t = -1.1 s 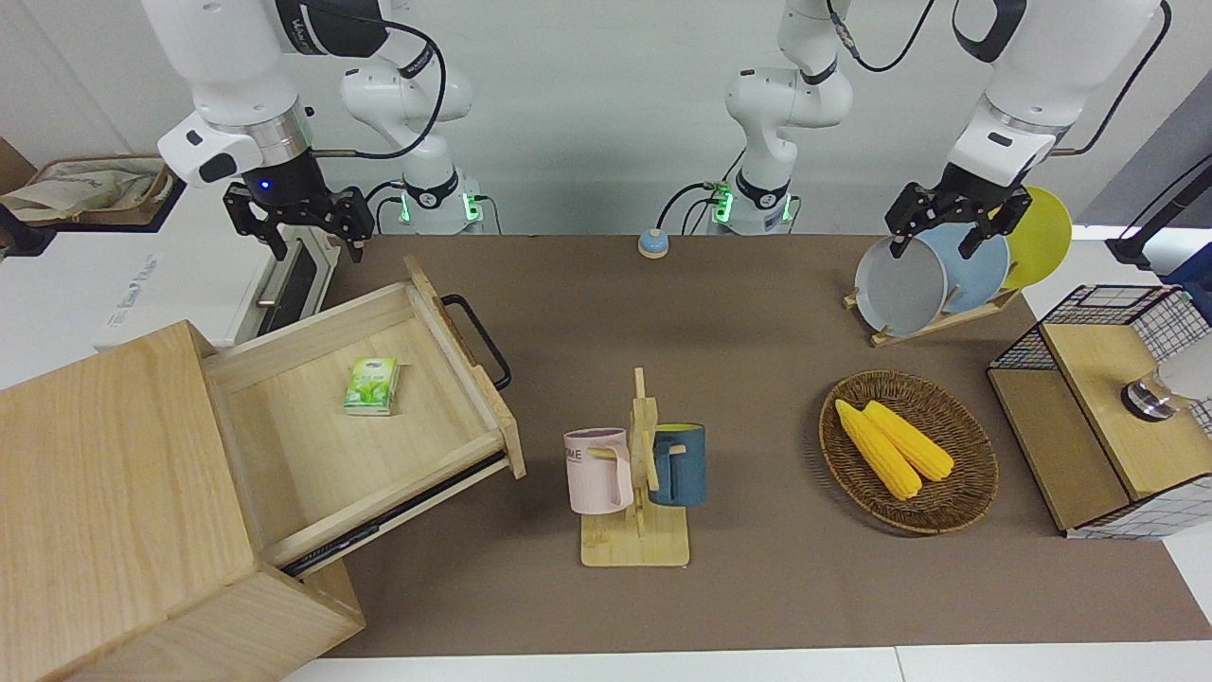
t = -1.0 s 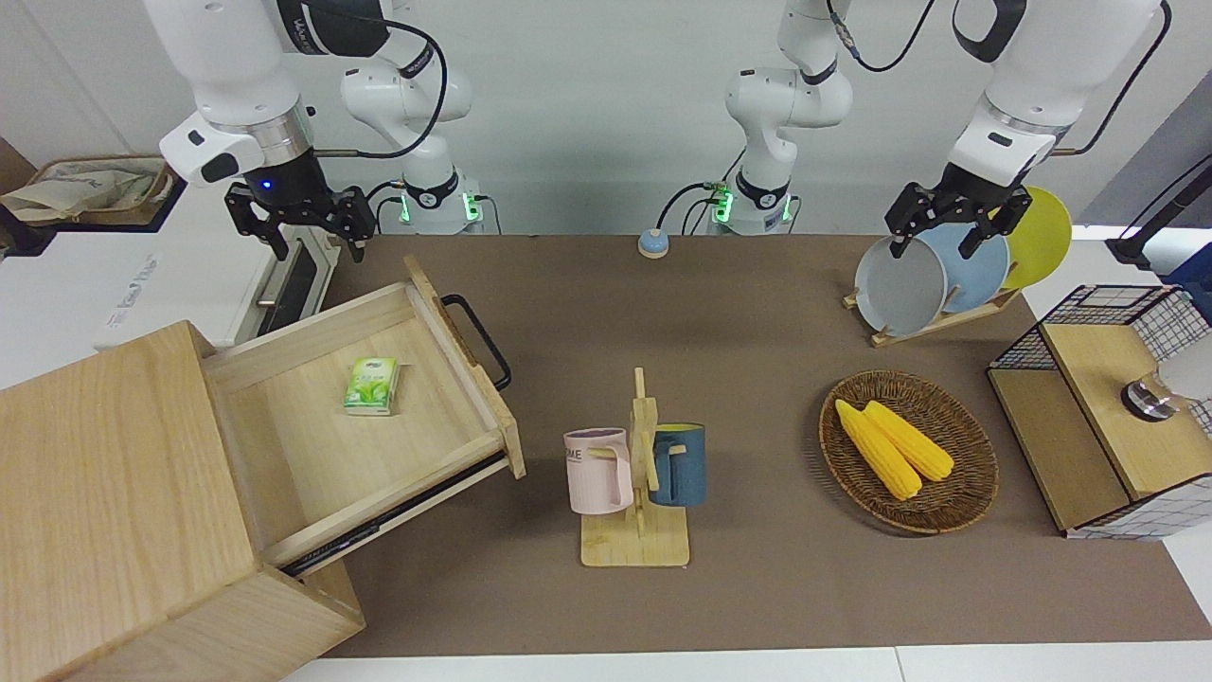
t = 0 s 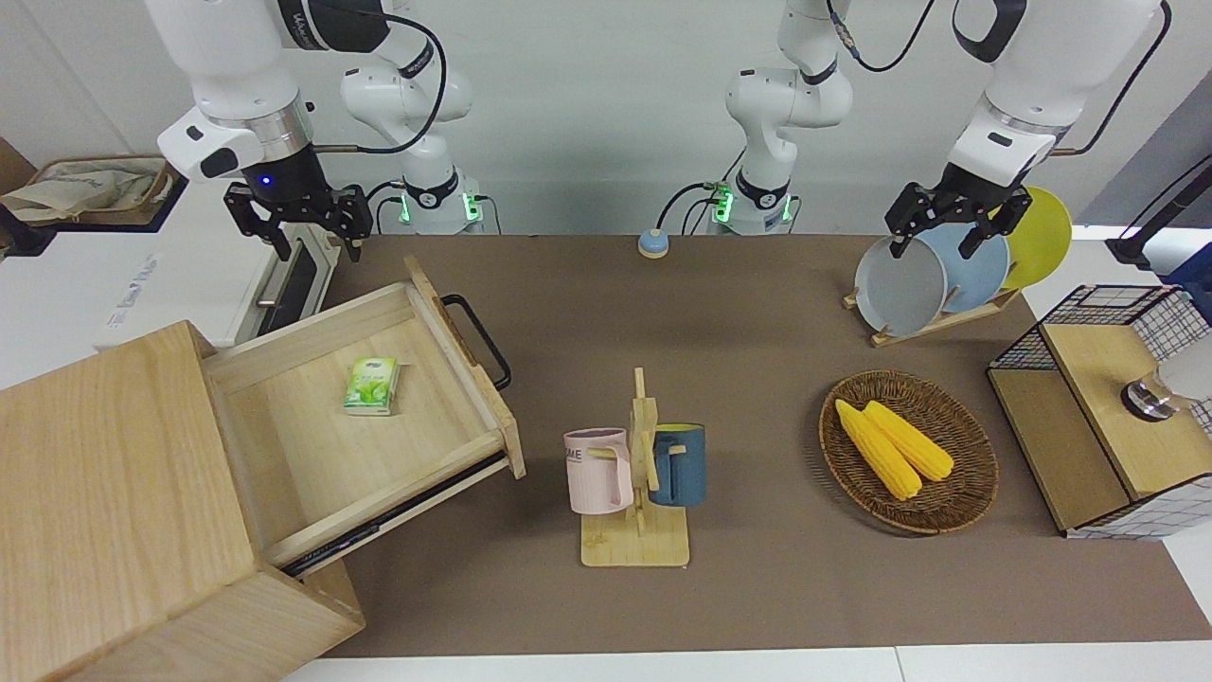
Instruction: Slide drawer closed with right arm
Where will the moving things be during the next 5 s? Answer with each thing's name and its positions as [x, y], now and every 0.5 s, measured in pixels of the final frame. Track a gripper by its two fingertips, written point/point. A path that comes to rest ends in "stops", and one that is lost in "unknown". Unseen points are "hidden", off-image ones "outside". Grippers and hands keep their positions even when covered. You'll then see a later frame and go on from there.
wooden drawer with black handle: [360, 413] [360, 413] [360, 413] [360, 413] [360, 413] [360, 413] [360, 413] [360, 413] [360, 413] [357, 414] [328, 428]
small green box: [371, 386] [371, 386] [371, 386] [371, 386] [371, 386] [371, 386] [371, 386] [371, 386] [371, 386] [368, 388] [338, 400]
left gripper: [286, 260]/[356, 260] [307, 261]/[334, 261] [318, 255]/[325, 255] [364, 243]/[372, 243] [416, 235]/[423, 235] [475, 266]/[482, 266] [532, 310]/[539, 310] [531, 330]/[538, 328] [522, 352]/[529, 349] [506, 368]/[513, 365] [473, 383]/[480, 379]

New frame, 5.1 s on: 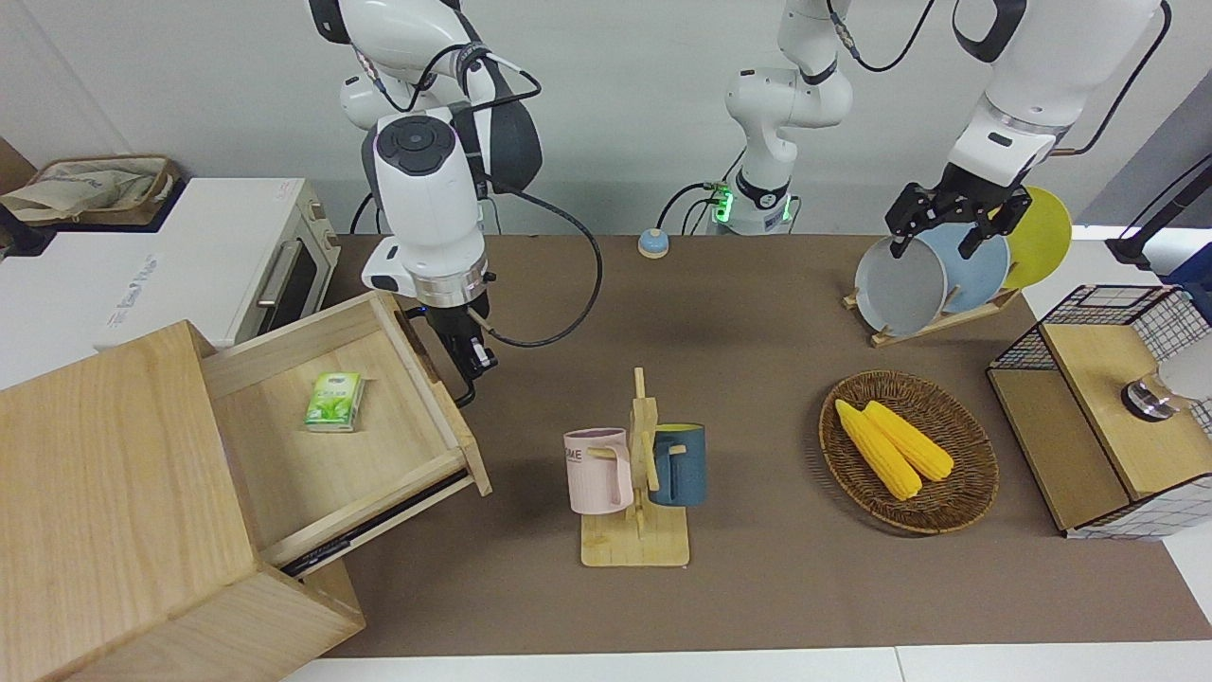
wooden drawer with black handle: [324, 430] [283, 450] [245, 467] [206, 486] [157, 510] stops
small green box: [333, 402] [292, 421] [255, 437] hidden hidden hidden hidden hidden hidden hidden hidden
left gripper: [468, 385]/[475, 381] [428, 389]/[436, 386] [391, 396]/[398, 392] [352, 404]/[359, 400] [303, 415]/[311, 411] [298, 417]/[305, 413] [316, 409]/[324, 405] [336, 401]/[344, 397] [356, 392]/[364, 388] [343, 324]/[350, 323] [326, 268]/[333, 266]

